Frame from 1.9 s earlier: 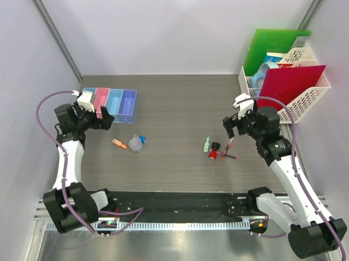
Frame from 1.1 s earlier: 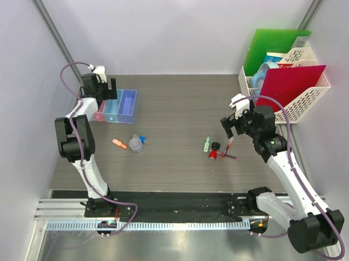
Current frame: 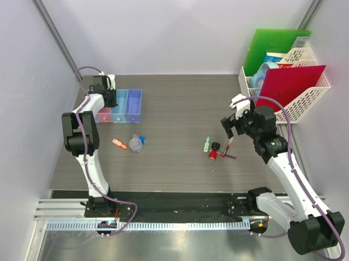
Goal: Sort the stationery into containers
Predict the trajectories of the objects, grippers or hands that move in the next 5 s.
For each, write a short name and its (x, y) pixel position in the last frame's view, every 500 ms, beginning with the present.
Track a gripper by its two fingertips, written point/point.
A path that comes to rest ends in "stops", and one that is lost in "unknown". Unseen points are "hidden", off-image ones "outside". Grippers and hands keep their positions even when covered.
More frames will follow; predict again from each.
four-compartment colored organizer: (112, 105) (140, 107) (163, 109) (167, 110) (167, 110) (168, 110) (173, 111) (177, 112) stops
robot's left gripper: (115, 105)/(115, 105) (148, 104)/(149, 104) (164, 106)/(165, 106) (167, 104)/(174, 106) (135, 85)/(144, 88) (130, 96)/(139, 99) (136, 100)/(145, 103) (140, 109)/(148, 112) (140, 113)/(148, 118) (137, 103)/(150, 111) (121, 132)/(136, 141)
robot's right gripper: (223, 124)/(240, 112) (223, 124)/(240, 112) (221, 124)/(237, 113) (212, 115)/(228, 109) (194, 113)/(209, 107) (190, 116)/(205, 110) (189, 116)/(203, 110) (194, 114)/(208, 107) (195, 113)/(210, 106) (190, 109)/(205, 100) (191, 122)/(204, 107)

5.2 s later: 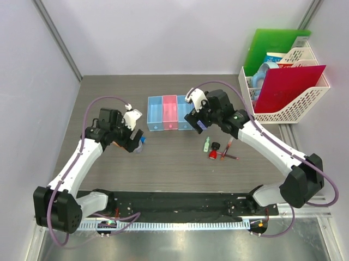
clear round jar: (135, 145) (135, 145) (136, 145) hidden hidden hidden hidden hidden (185, 112) stops
blue and grey stamp: (139, 138) (139, 138) (140, 138) (140, 136) (142, 133) (144, 131) (144, 130) (144, 130) (144, 130) (144, 130) hidden
robot's left gripper: (125, 135)/(138, 145) (130, 142)/(141, 151) (133, 143)/(140, 149) (135, 129)/(141, 137) (162, 97)/(168, 105) (180, 98)/(185, 107) (181, 103)/(186, 111) (181, 100)/(187, 111) (177, 97)/(186, 110) (150, 116)/(161, 132) (145, 124)/(156, 139)
robot's right gripper: (192, 124)/(205, 109) (199, 131)/(211, 115) (201, 131)/(213, 115) (210, 127)/(224, 112) (225, 124)/(242, 113) (227, 125)/(244, 115) (226, 124)/(244, 115) (225, 126)/(242, 116) (221, 139)/(233, 125) (215, 148)/(223, 134) (213, 147)/(218, 136)

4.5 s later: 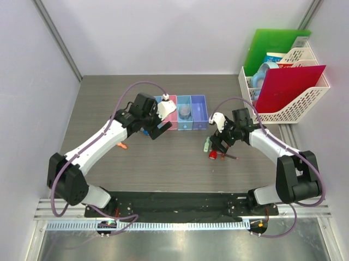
red and black stamp: (214, 151) (215, 151) (215, 151) (219, 152) (223, 154) (223, 154) (223, 154) hidden hidden hidden hidden
robot's left gripper: (150, 116)/(161, 132) (145, 124)/(156, 139) (143, 125)/(154, 141) (142, 126)/(154, 142) (141, 131)/(152, 146) (141, 134)/(152, 150) (141, 135)/(152, 150) (141, 135)/(151, 151) stops
robot's right gripper: (215, 148)/(223, 134) (213, 147)/(218, 136) (214, 146)/(217, 140) (214, 150)/(219, 139) (226, 141)/(229, 125) (236, 155)/(237, 138) (233, 152)/(234, 136) (225, 155)/(223, 138) (226, 160)/(223, 144) (224, 160)/(221, 149) (220, 155)/(219, 148)

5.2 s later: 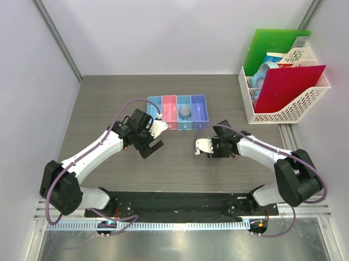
red and black stamp: hidden hidden (198, 98) (185, 87) (171, 99) (168, 105) (168, 108) stops
robot's left gripper: (140, 137)/(150, 153) (139, 140)/(150, 155) (136, 140)/(147, 155) (126, 139)/(138, 153) (119, 139)/(133, 151) (120, 141)/(133, 152) (120, 141)/(134, 152) (122, 139)/(135, 150) (126, 120)/(136, 135) (141, 116)/(142, 134) (143, 121)/(140, 138)
robot's right gripper: (219, 154)/(219, 146) (209, 138)/(210, 131) (195, 102)/(199, 97) (182, 84)/(187, 80) (164, 104)/(168, 100) (165, 107)/(168, 104) (162, 108)/(169, 101) (172, 100)/(182, 88) (204, 105)/(218, 89) (224, 108)/(241, 94) (226, 107)/(243, 94)

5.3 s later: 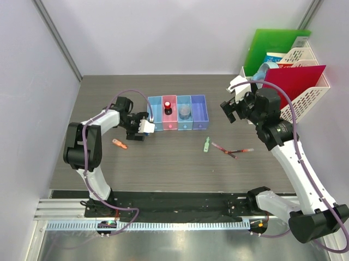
blue and grey stamp: (144, 130) (143, 132) (142, 134) (148, 124) (166, 111) (172, 111) stops
robot's left gripper: (144, 123)/(141, 139) (144, 127)/(142, 138) (143, 133)/(141, 137) (146, 124)/(146, 129) (171, 112)/(172, 115) (175, 114)/(177, 118) (174, 111)/(177, 115) (174, 112)/(176, 115) (171, 109)/(179, 122) (144, 109)/(157, 123) (120, 124)/(135, 135)
robot's right gripper: (226, 107)/(244, 94) (226, 107)/(244, 94) (225, 107)/(243, 94) (223, 110)/(240, 96) (210, 119)/(223, 105) (183, 97)/(190, 90) (172, 111)/(177, 106) (175, 111)/(177, 108) (174, 111)/(176, 109) (168, 104)/(171, 101) (170, 112)/(173, 109)

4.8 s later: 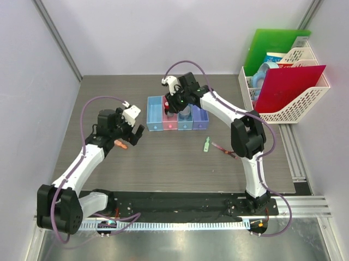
orange highlighter: (119, 144) (119, 144) hidden (119, 144) (120, 144) (120, 144) (122, 142) (129, 127) (152, 114) (153, 107) (152, 105)
robot's left gripper: (127, 123)/(142, 134) (116, 130)/(130, 141) (115, 133)/(128, 144) (114, 129)/(124, 145) (121, 130)/(120, 147) (121, 140)/(118, 148) (121, 145)/(120, 149) (128, 126)/(128, 130) (154, 112)/(156, 115) (151, 107)/(155, 108) (151, 105)/(154, 106)
robot's right gripper: (170, 111)/(173, 108) (169, 115)/(172, 112) (169, 117)/(172, 113) (168, 118)/(173, 112) (172, 107)/(179, 98) (195, 122)/(203, 111) (206, 146)/(214, 138) (203, 152)/(213, 145) (200, 152)/(210, 147) (198, 149)/(208, 143) (198, 145)/(204, 142)

